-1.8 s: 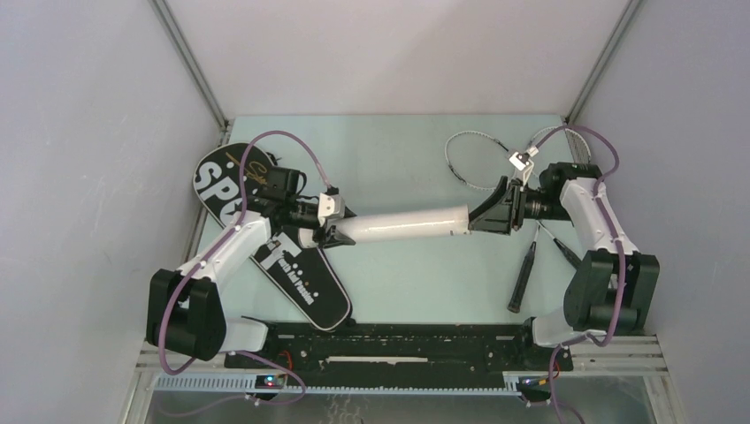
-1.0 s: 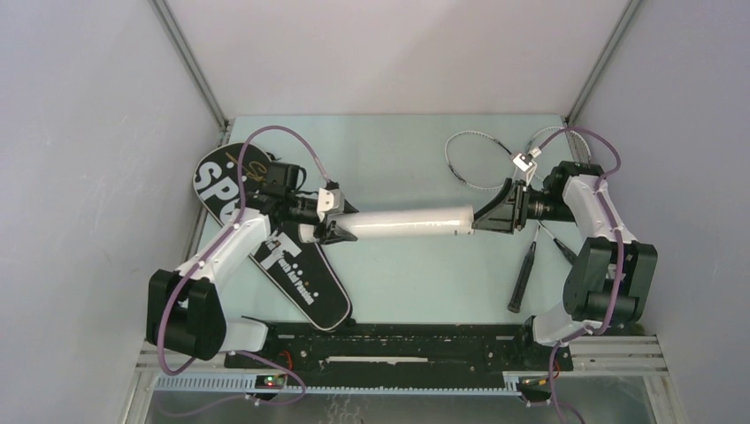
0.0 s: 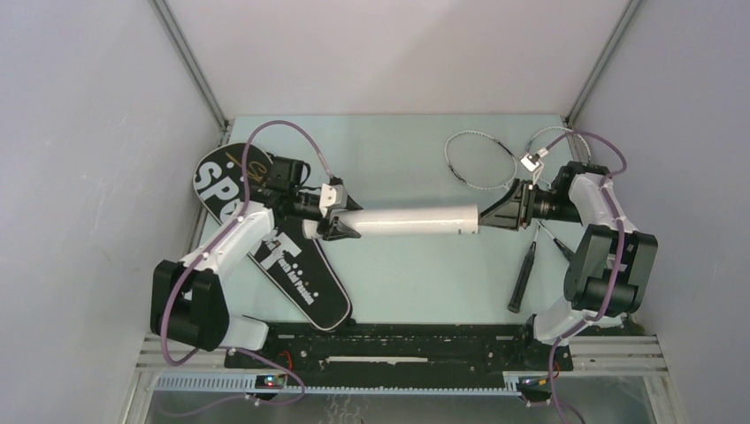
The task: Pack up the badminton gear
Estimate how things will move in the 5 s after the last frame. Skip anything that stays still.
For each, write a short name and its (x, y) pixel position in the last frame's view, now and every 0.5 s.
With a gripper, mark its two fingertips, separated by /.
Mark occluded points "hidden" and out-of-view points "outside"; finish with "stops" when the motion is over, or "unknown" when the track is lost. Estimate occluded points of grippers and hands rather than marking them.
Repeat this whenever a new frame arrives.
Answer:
white shuttlecock tube: (390, 223) (390, 212) (388, 215) (390, 218) (391, 219) (390, 220) (390, 220) (390, 220) (381, 213) (363, 197) (347, 189)
robot's left gripper: (364, 213)/(362, 234) (363, 202)/(363, 222) (365, 201)/(361, 219) (373, 200)/(364, 217) (374, 196)/(362, 214) (374, 193)/(358, 217) (350, 183)/(340, 212) (305, 190)/(313, 221) (296, 197)/(311, 226) (282, 194)/(305, 218) (278, 193)/(303, 215)
robot's right gripper: (480, 219)/(479, 215) (498, 209)/(499, 205) (499, 211)/(501, 207) (497, 219)/(501, 215) (490, 223)/(495, 220) (481, 226)/(488, 222) (442, 238)/(455, 221) (411, 246)/(422, 223) (410, 238)/(419, 220) (385, 220)/(395, 204) (363, 210)/(374, 194)

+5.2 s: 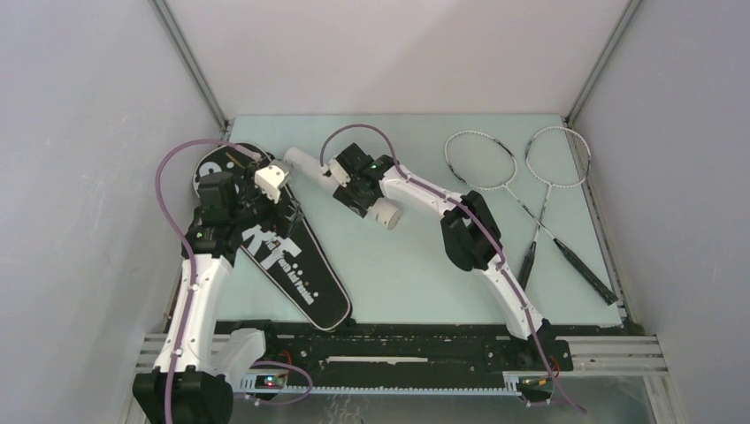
black racket bag: (266, 228) (266, 228) (266, 228) (266, 228) (264, 229) (261, 225) (267, 208) (299, 187) (345, 175) (354, 175) (353, 173)
robot's left gripper: (276, 194)/(302, 214) (256, 188)/(287, 202) (266, 206)/(297, 212) (273, 196)/(302, 197) (273, 205)/(295, 207) (274, 205)/(274, 205) (249, 180)/(249, 180) (292, 160)/(292, 160) (338, 145)/(338, 145) (345, 148)/(345, 148) (345, 148)/(345, 148)
robot's right gripper: (361, 212)/(373, 193) (359, 201)/(376, 176) (355, 205)/(373, 181) (391, 210)/(409, 191) (395, 213)/(413, 196) (394, 213)/(411, 196) (394, 213)/(412, 196) (447, 188)/(472, 174) (530, 221)/(557, 211) (524, 230)/(541, 218) (526, 213)/(526, 213)

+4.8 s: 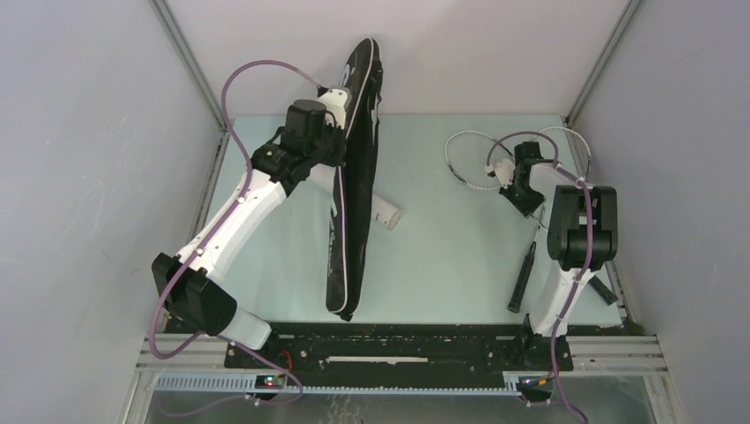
black racket bag: (354, 176) (352, 167) (351, 147) (354, 140) (354, 142) (358, 155) (363, 164) (370, 168) (384, 177) (397, 189) (402, 195)
white badminton racket with black grip: (531, 216) (504, 176) (457, 163) (432, 188) (431, 218) (427, 228) (419, 226) (416, 215) (414, 203) (411, 205) (419, 211)
robot's left gripper: (346, 148)/(346, 148) (342, 141)/(342, 141) (342, 118)/(342, 118) (334, 105)/(334, 105) (342, 121)/(342, 121) (347, 133)/(347, 133) (351, 138)/(351, 138) (366, 147)/(366, 147) (389, 161)/(389, 161) (402, 163)/(402, 163) (407, 164)/(407, 164)
robot's right gripper: (527, 216)/(531, 212) (507, 190)/(507, 190) (460, 173)/(460, 173) (420, 212)/(420, 212) (430, 225)/(430, 225) (420, 237)/(420, 237) (413, 227)/(413, 227) (408, 210)/(408, 210) (404, 195)/(404, 195) (413, 193)/(414, 199) (409, 174)/(409, 175)

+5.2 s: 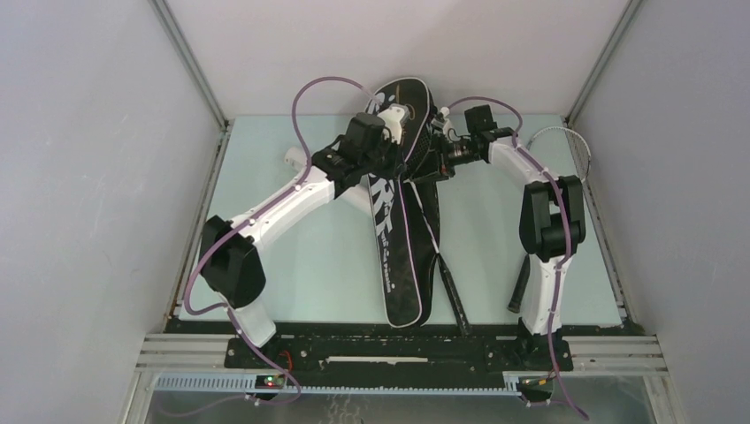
white badminton racket with black grip: (423, 212) (423, 213) (423, 213) (419, 211) (415, 210) (410, 192) (409, 190) (409, 189) (411, 187) stops
robot's left gripper: (406, 167)/(406, 167) (406, 165)/(406, 165) (407, 165)/(407, 165) (405, 169)/(405, 169) (402, 169)/(402, 169) (409, 174)/(409, 174) (408, 170)/(408, 170) (410, 170)/(410, 170) (415, 168)/(415, 168) (409, 182)/(428, 182) (383, 198)/(404, 209)
robot's right gripper: (411, 178)/(414, 180) (447, 225)/(459, 221) (447, 276)/(456, 265) (439, 278)/(446, 273) (440, 266)/(440, 266) (429, 243)/(429, 243) (419, 240)/(419, 240) (411, 240)/(411, 240) (406, 240)/(408, 241) (405, 232)/(407, 233) (402, 232)/(404, 233)

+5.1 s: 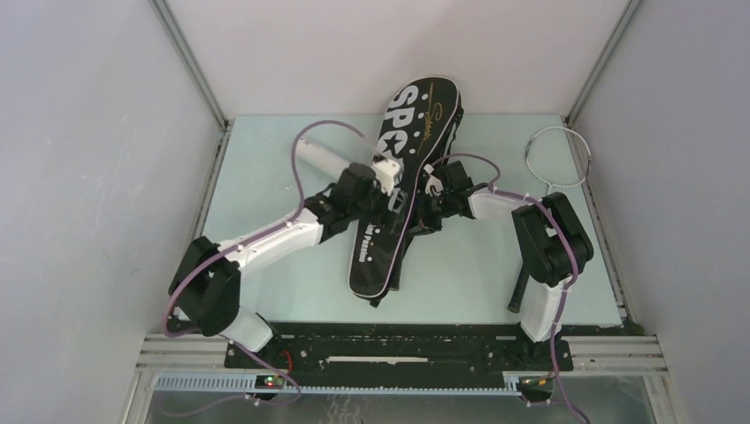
white badminton racket with black grip: (543, 217) (543, 217) (543, 217) (543, 217) (543, 217) (543, 217) (543, 217) (541, 217) (537, 219) (523, 216) (510, 211)
robot's left gripper: (382, 204)/(403, 218) (391, 234)/(405, 248) (396, 243)/(396, 243) (401, 239)/(401, 239) (401, 235)/(401, 235) (401, 232)/(401, 232) (401, 232)/(401, 232) (401, 233)/(401, 233) (399, 233)/(399, 233) (397, 231)/(397, 231) (396, 215)/(396, 215)
robot's right gripper: (402, 232)/(404, 233) (402, 232)/(404, 233) (401, 231)/(403, 232) (397, 227)/(399, 228) (387, 222)/(399, 230) (411, 211)/(426, 212) (501, 198)/(525, 196) (528, 227)/(549, 229) (533, 233)/(539, 234) (527, 226)/(527, 226) (506, 223)/(506, 223)

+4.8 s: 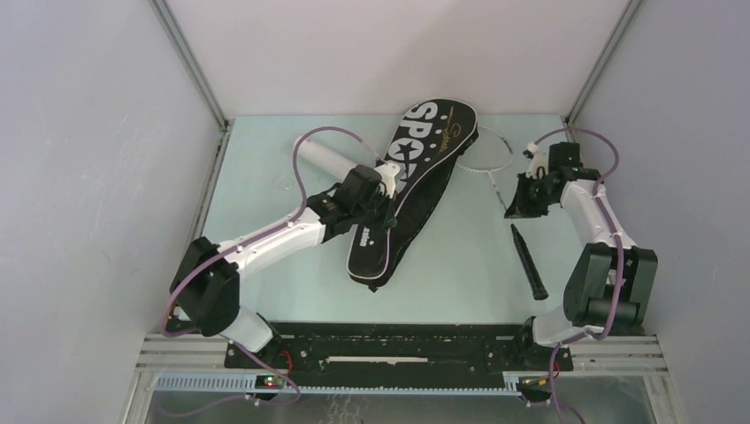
black racket bag: (413, 187) (417, 185) (421, 183) stops
white badminton racket with black grip: (414, 191) (418, 189) (422, 187) stops
white badminton racket with black grip: (505, 210) (520, 215) (535, 220) (535, 228) (533, 235) (533, 238) (536, 239) (535, 240) (535, 243) (548, 259) (550, 272)
robot's left gripper: (394, 221)/(394, 221) (398, 205)/(398, 205) (405, 202)/(405, 202) (414, 187)/(414, 187) (414, 187)/(414, 187) (416, 193)/(416, 193) (420, 194)/(420, 194) (419, 194)/(419, 194) (414, 190)/(414, 190) (404, 186)/(404, 186) (409, 192)/(409, 192)
robot's right gripper: (509, 215)/(509, 215) (532, 217)/(532, 217) (543, 226)/(543, 226) (546, 235)/(546, 235) (548, 241)/(548, 241) (535, 246)/(535, 246) (549, 249)/(574, 243) (549, 297)/(570, 289) (561, 294)/(561, 294) (579, 304)/(579, 303) (575, 305)/(576, 305)

